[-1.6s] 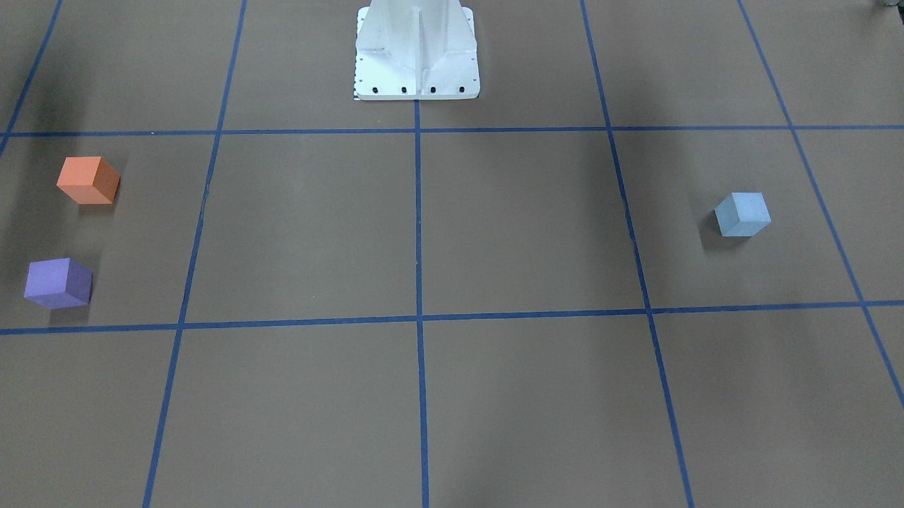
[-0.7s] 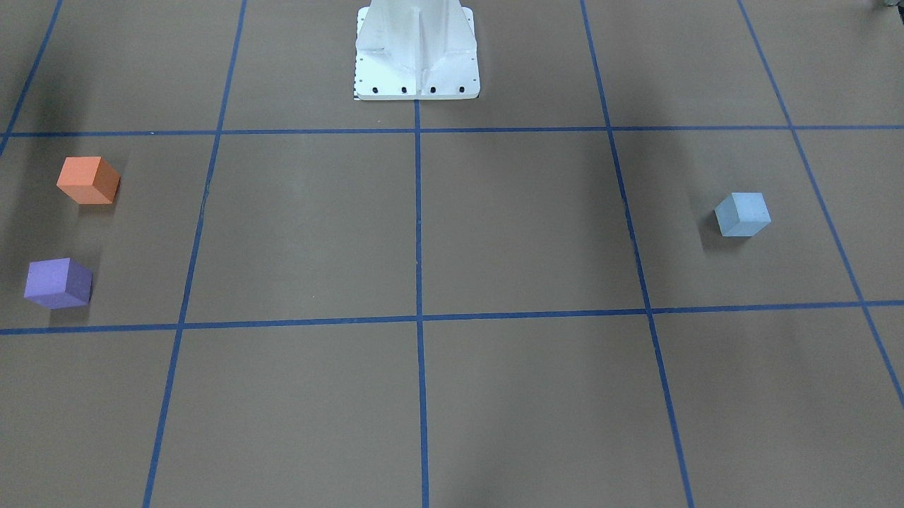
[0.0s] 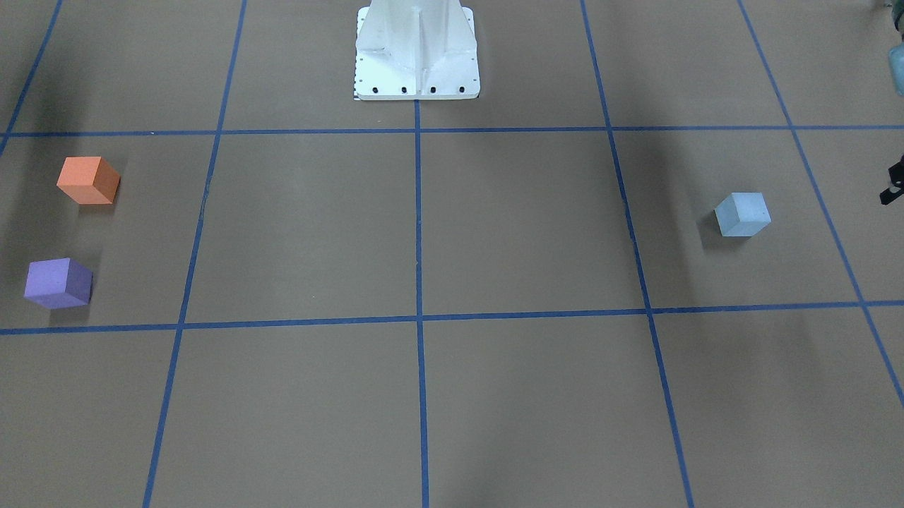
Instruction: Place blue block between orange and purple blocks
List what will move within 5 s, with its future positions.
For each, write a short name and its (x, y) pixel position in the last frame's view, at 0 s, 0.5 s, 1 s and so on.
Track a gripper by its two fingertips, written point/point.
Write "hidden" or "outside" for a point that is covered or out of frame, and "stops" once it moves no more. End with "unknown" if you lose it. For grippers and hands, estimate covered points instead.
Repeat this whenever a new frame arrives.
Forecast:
light blue block: (742, 214) (742, 214) (742, 214) (734, 216) (720, 218) (705, 221) (616, 218) (506, 217) (439, 223) (410, 226) (410, 226)
robot's left gripper: outside/(887, 200) (830, 227)/(784, 219) (782, 225)/(738, 218) (770, 218)/(726, 214) (756, 221)/(716, 219) (730, 224)/(702, 221) (639, 225)/(608, 222) (484, 221)/(455, 220) (427, 229)/(399, 230) (436, 233)/(388, 234) (493, 206)/(437, 202)

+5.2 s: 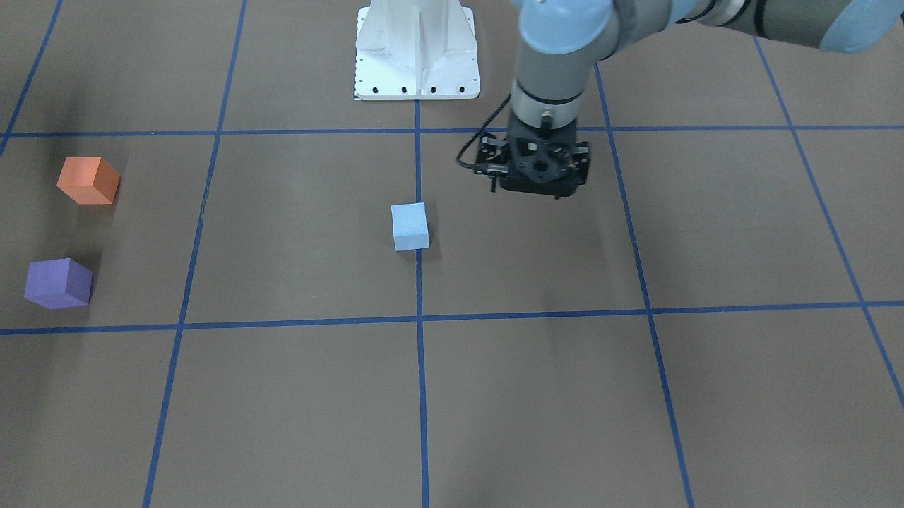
light blue block: (410, 226) (410, 226) (410, 226) (410, 226) (410, 226) (409, 226) (407, 227) (351, 228) (238, 227) (95, 224) (66, 226)
robot's left gripper: (554, 196)/(496, 189) (771, 190)/(706, 176) outside/(871, 154) outside outside outside outside outside outside stops
robot's right gripper: outside (115, 198)/(57, 209) (311, 189)/(256, 194) (403, 192)/(352, 194) (430, 216)/(382, 220) (430, 224)/(383, 227) (422, 228)/(391, 230) (384, 227)/(352, 229) (258, 230)/(221, 235) (105, 227)/(69, 231) (70, 222)/(38, 224)

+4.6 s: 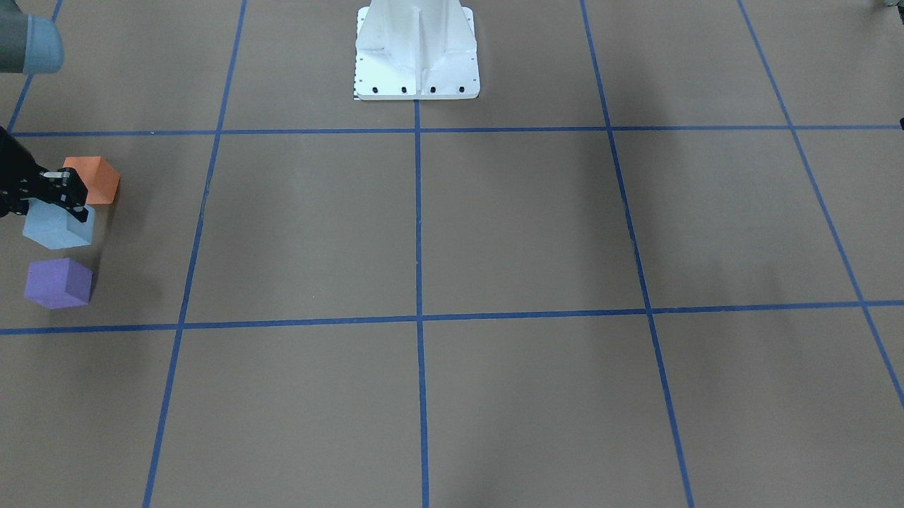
light blue block: (59, 223) (69, 227) (78, 231) (85, 234) stops
robot's right gripper: (86, 219)/(51, 223) (71, 228)/(40, 229) (96, 235)/(66, 236) (107, 217)/(57, 223) (45, 199)/outside outside outside stops

